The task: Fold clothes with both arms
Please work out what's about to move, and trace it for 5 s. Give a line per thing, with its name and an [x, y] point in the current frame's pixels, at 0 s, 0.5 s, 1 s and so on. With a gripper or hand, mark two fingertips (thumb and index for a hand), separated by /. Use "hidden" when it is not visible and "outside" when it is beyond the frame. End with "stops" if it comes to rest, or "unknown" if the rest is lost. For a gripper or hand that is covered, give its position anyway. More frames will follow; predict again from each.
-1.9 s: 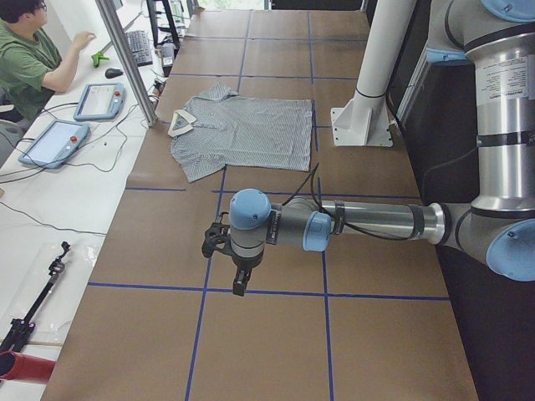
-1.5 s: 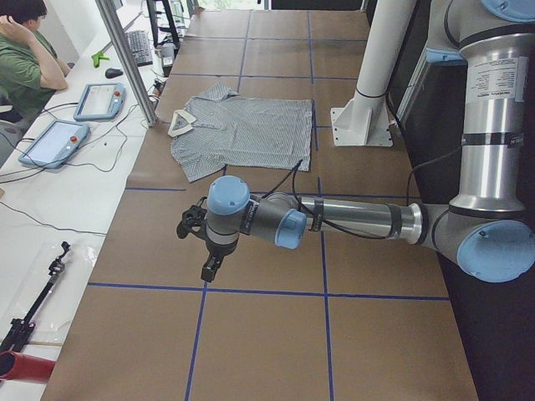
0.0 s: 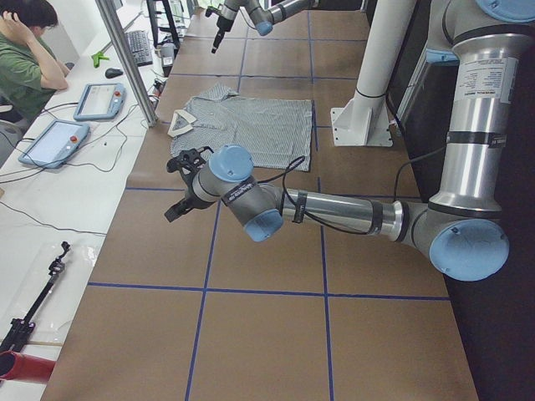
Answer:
hand on the left: [15, 19]/[7, 13] [26, 19]/[18, 12] [36, 18]/[30, 12] [46, 18]/[41, 12] [47, 19]/[43, 14] [48, 20]/[47, 14] [39, 20]/[37, 15] stops
robot's right gripper: [214, 52]/[217, 48] [215, 75]/[218, 71] [218, 83]/[220, 78] [217, 86]/[219, 81] [218, 87]/[220, 83] [218, 87]/[220, 82] [219, 85]/[219, 85] [216, 83]/[216, 83] [214, 98]/[214, 98] [214, 107]/[214, 107] [206, 102]/[210, 95]

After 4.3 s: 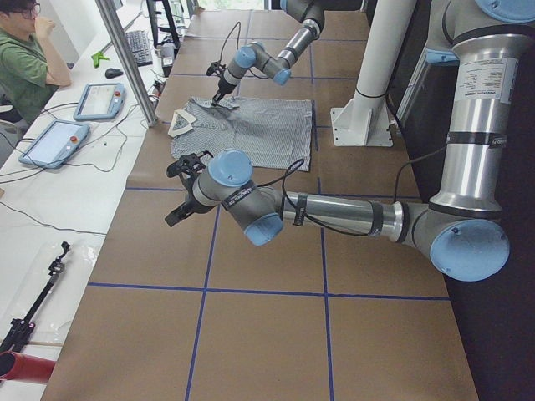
robot's left gripper: [173, 221]/[198, 205] [172, 222]/[197, 206] [172, 214]/[196, 199] [176, 193]/[190, 173] [174, 177]/[179, 162] [180, 181]/[184, 169] [188, 179]/[191, 168] [188, 181]/[191, 171] [188, 184]/[191, 174] [188, 183]/[191, 175] [189, 178]/[189, 178]
robot's right gripper: [214, 105]/[214, 105] [212, 107]/[214, 105] [202, 89]/[206, 79] [211, 54]/[211, 46] [217, 43]/[216, 36] stops

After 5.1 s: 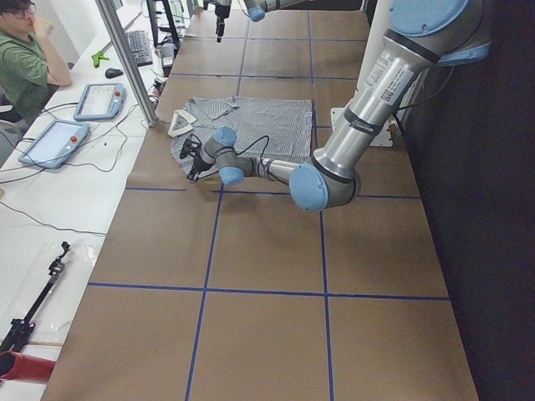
robot's left gripper: [189, 178]/[189, 178] [190, 168]/[190, 167] [195, 143]/[195, 143] [200, 133]/[200, 133] [204, 127]/[205, 118] [221, 121]/[224, 105] [255, 130]/[257, 113] [284, 153]/[283, 139] [299, 166]/[297, 157] [304, 170]/[303, 161] [304, 171]/[303, 163]
robot's right gripper: [219, 43]/[218, 36] [219, 43]/[218, 36] [219, 43]/[218, 36] [219, 43]/[218, 36] [219, 43]/[218, 36] [232, 55]/[232, 49] [272, 75]/[274, 68] [298, 85]/[300, 78] stops

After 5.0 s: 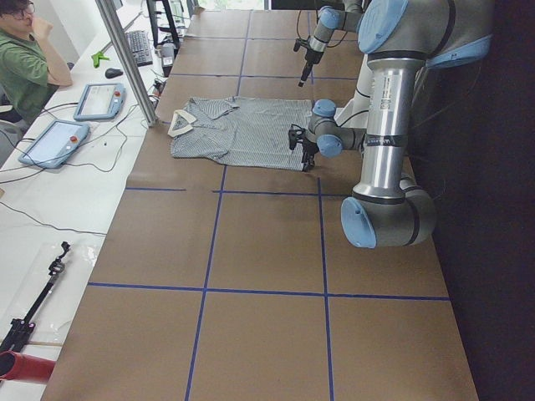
striped polo shirt: [242, 132] [242, 132] [242, 132] [242, 132] [242, 132] [242, 131] [245, 130] [252, 128] [259, 126] [258, 126] [250, 129]
robot's left gripper: [304, 171]/[303, 163] [304, 173]/[304, 166] [304, 168]/[304, 167] [304, 163]/[304, 163] [305, 162]/[305, 161] [305, 162]/[305, 161] [305, 161]/[305, 161] [313, 141]/[313, 141] [326, 106]/[326, 106] [301, 107]/[301, 107] [258, 115]/[258, 115]
robot's right gripper: [300, 86]/[303, 79] [300, 86]/[303, 79] [300, 87]/[303, 80] [304, 98]/[307, 92] [306, 103]/[309, 97] [307, 104]/[309, 99] [306, 103]/[306, 103] [308, 85]/[308, 85] [320, 53]/[320, 52] [301, 53]/[301, 53] [257, 64]/[257, 64]

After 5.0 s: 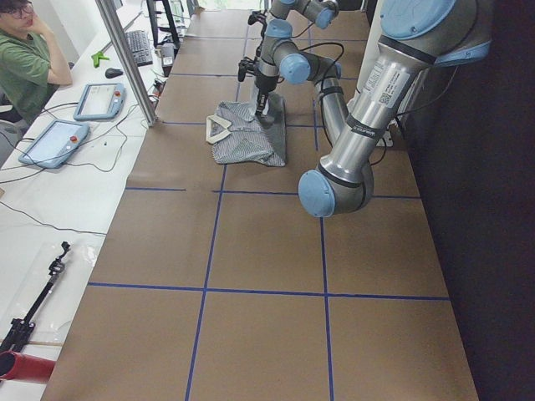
hand on the left: [30, 24]/[24, 23] [32, 26]/[27, 27] [42, 33]/[38, 36] [75, 57]/[76, 62] [85, 62]/[86, 69] [88, 62]/[87, 70] [91, 62]/[88, 72] [90, 61]/[88, 73] [88, 61]/[86, 73] [87, 59]/[88, 70] [87, 56]/[90, 65]
hand on the right: outside outside [67, 58]/[69, 64] [72, 54]/[75, 61] [76, 53]/[80, 61] [80, 54]/[83, 62] [84, 54]/[87, 63] [84, 56]/[87, 66] [84, 57]/[86, 69] [83, 60]/[85, 73] [83, 63]/[85, 76]
robot's left gripper: [259, 115]/[259, 115] [225, 133]/[225, 133] [207, 152]/[207, 152] [212, 158]/[212, 158] [216, 161]/[219, 152] [226, 159]/[234, 144] [260, 164]/[262, 148] [271, 161]/[271, 155] [270, 165]/[269, 159] stops
robot's right gripper: [258, 63]/[258, 63] [228, 79]/[228, 79] [219, 87]/[219, 87] [220, 90]/[221, 90] [218, 92]/[224, 85] [221, 84]/[224, 74] [221, 79]/[223, 70] stops

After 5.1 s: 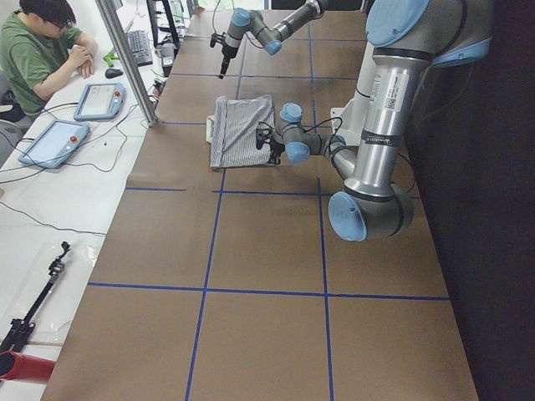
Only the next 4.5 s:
striped polo shirt: [242, 132] [240, 133] [236, 137] [225, 147] [217, 153] [213, 156] stops
robot's left gripper: [271, 164]/[270, 160] [269, 159]/[269, 159] [249, 170]/[249, 170] [204, 182]/[204, 182] [165, 182]/[165, 182] [155, 188]/[161, 181] [151, 189]/[163, 175] stops
robot's right gripper: [221, 79]/[223, 70] [221, 79]/[224, 70] [221, 79]/[223, 70] [221, 79]/[224, 70] [221, 79]/[224, 70] [218, 85]/[222, 76] [208, 106]/[216, 101] [211, 123]/[217, 119] [212, 127]/[218, 123] [213, 128]/[220, 123]

